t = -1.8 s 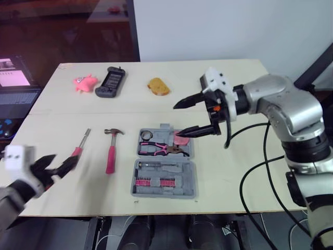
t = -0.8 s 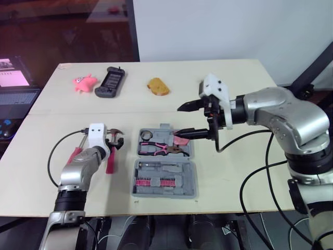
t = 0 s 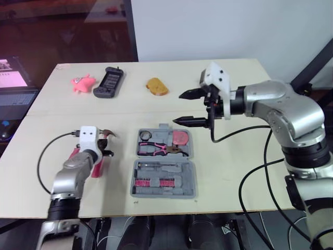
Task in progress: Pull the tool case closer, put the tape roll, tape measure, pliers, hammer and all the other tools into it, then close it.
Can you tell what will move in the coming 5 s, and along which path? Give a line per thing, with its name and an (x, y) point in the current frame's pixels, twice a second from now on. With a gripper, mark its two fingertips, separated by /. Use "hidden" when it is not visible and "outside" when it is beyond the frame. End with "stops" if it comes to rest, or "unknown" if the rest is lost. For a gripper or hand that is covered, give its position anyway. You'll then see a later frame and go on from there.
pink-handled hammer: (101, 153) (84, 166) (111, 165) (149, 168) (161, 168) (167, 170) (167, 170) stops
left gripper: (102, 142)/(107, 141) (100, 153)/(103, 156) (131, 161)/(132, 166) (165, 167)/(166, 172) (175, 165)/(176, 171) (180, 168)/(181, 174) (179, 168)/(180, 173) (177, 166)/(177, 170) (175, 164)/(174, 167) (173, 157)/(172, 159) (172, 162)/(171, 164)
right gripper: (178, 97)/(172, 121) (183, 121)/(183, 147) (208, 143)/(211, 169) (219, 152)/(219, 181) (219, 154)/(218, 183) (218, 152)/(216, 181) (217, 153)/(215, 181) (217, 153)/(215, 181) (216, 152)/(214, 180) stops

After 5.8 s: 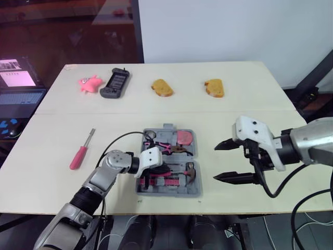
pink-handled hammer: (168, 173) (168, 174) (167, 174) (167, 174) (166, 174) (166, 174) (165, 174) (162, 174) stops
pink-handled screwdriver: (82, 151) (82, 151) (82, 152) (82, 152) (80, 153) (80, 152) (79, 152) (74, 154) stops
grey tool case: (169, 163) (169, 164) (168, 164) (168, 165) (166, 165) (166, 165) (165, 164) (162, 164) stops
black tape roll: (150, 135) (150, 135) (149, 136) (149, 136) (148, 137) (148, 137) (147, 136) (144, 136) stops
pink tape measure: (185, 137) (184, 138) (184, 139) (184, 139) (183, 139) (183, 139) (182, 139) (179, 138) stops
pink and black pliers: (167, 149) (167, 149) (166, 150) (166, 151) (165, 151) (165, 151) (164, 150) (161, 150) stops
left gripper: (170, 169)/(170, 171) (122, 170)/(128, 175) (73, 172)/(87, 179) (24, 174)/(45, 183) (23, 168)/(45, 175) (34, 173)/(61, 176) (33, 146)/(60, 148) (56, 141)/(77, 149) (63, 140)/(81, 149) (68, 143)/(80, 150) (72, 148)/(78, 151)
right gripper: (214, 149)/(213, 177) (227, 150)/(224, 173) (241, 151)/(235, 170) (254, 152)/(246, 166) (237, 141)/(232, 159) (187, 126)/(193, 152) (184, 132)/(193, 160) (189, 135)/(194, 164) (189, 134)/(193, 164) (188, 133)/(192, 163) (187, 132)/(191, 162)

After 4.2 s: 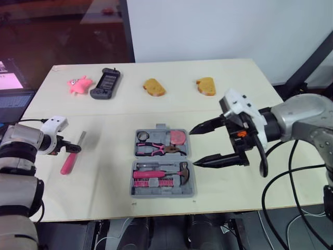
pink-handled screwdriver: (73, 155) (72, 154) (72, 153) (83, 161) (100, 173) (130, 182) (147, 183) (153, 183) (156, 184) (158, 184) (160, 185)
left gripper: (65, 140)/(81, 149) (70, 146)/(79, 151) (72, 148)/(78, 151) (85, 155)/(89, 160) (105, 168)/(106, 175) (133, 179)/(132, 186) (149, 180)/(148, 187) (154, 181)/(153, 188) (157, 182)/(157, 189) (159, 182)/(159, 189) (162, 183)/(161, 190)
right gripper: (188, 134)/(193, 164) (188, 132)/(191, 162) (188, 133)/(192, 163) (191, 140)/(196, 170) (197, 149)/(201, 180) (204, 161)/(205, 194) (204, 166)/(204, 200) (209, 171)/(207, 203) (213, 174)/(211, 205) stops

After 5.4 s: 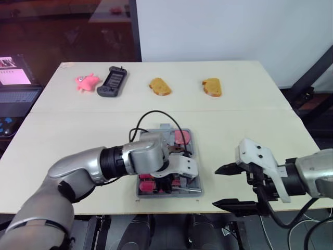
left gripper: (169, 186)/(168, 193) (166, 183)/(166, 190) (166, 186)/(165, 193) (168, 186)/(167, 193) (174, 192)/(173, 198) (168, 176)/(167, 186) (165, 170)/(163, 180) (166, 178)/(165, 184) (168, 185)/(166, 188) (167, 187)/(166, 190) (155, 177)/(153, 179)

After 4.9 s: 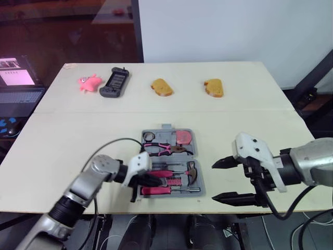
pink-handled hammer: (169, 173) (169, 173) (169, 173) (168, 174) (165, 174) (166, 174) (166, 177) (167, 183) (167, 187) stops
pink-handled screwdriver: (168, 190) (168, 190) (168, 190) (167, 190) (164, 191) (164, 191) (165, 194) (165, 201) (165, 205) stops
grey tool case: (170, 164) (170, 164) (170, 164) (169, 164) (166, 164) (167, 164) (167, 167) (168, 172) (168, 176) stops
black tape roll: (149, 136) (149, 136) (149, 136) (148, 137) (144, 137) (145, 137) (145, 139) (146, 143) (145, 146) stops
pink tape measure: (183, 137) (183, 137) (183, 137) (183, 137) (179, 137) (179, 137) (180, 139) (181, 144) (181, 146) stops
pink and black pliers: (166, 149) (166, 149) (167, 149) (166, 150) (162, 150) (163, 150) (163, 153) (163, 158) (164, 160) stops
left gripper: (163, 182)/(161, 184) (129, 166)/(128, 168) (111, 161)/(110, 162) (125, 157)/(124, 159) (137, 157)/(136, 159) (141, 160)/(139, 161) (142, 162)/(140, 164) (142, 167)/(140, 169) (140, 170)/(139, 172) (133, 170)/(132, 172) (134, 175)/(133, 177)
right gripper: (211, 167)/(211, 198) (216, 163)/(216, 192) (217, 155)/(214, 176) (208, 158)/(209, 160) (197, 156)/(198, 158) (190, 156)/(191, 158) (188, 159)/(189, 161) (189, 164)/(191, 166) (192, 166)/(193, 170) (205, 159)/(202, 171) (214, 153)/(209, 170)

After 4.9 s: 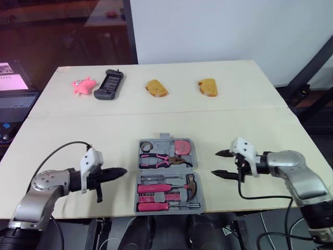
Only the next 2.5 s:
black tape roll: (146, 146) (146, 146) (146, 146) (143, 146) (140, 144) (139, 153)
left gripper: (127, 170)/(126, 172) (159, 194)/(158, 196) (163, 196)/(162, 198) (162, 196)/(161, 198) (162, 196)/(161, 198) (136, 187)/(134, 190)
right gripper: (215, 154)/(210, 172) (211, 152)/(202, 164) (187, 155)/(186, 156) (175, 143)/(177, 146) (175, 136)/(179, 140) (179, 140)/(182, 146)

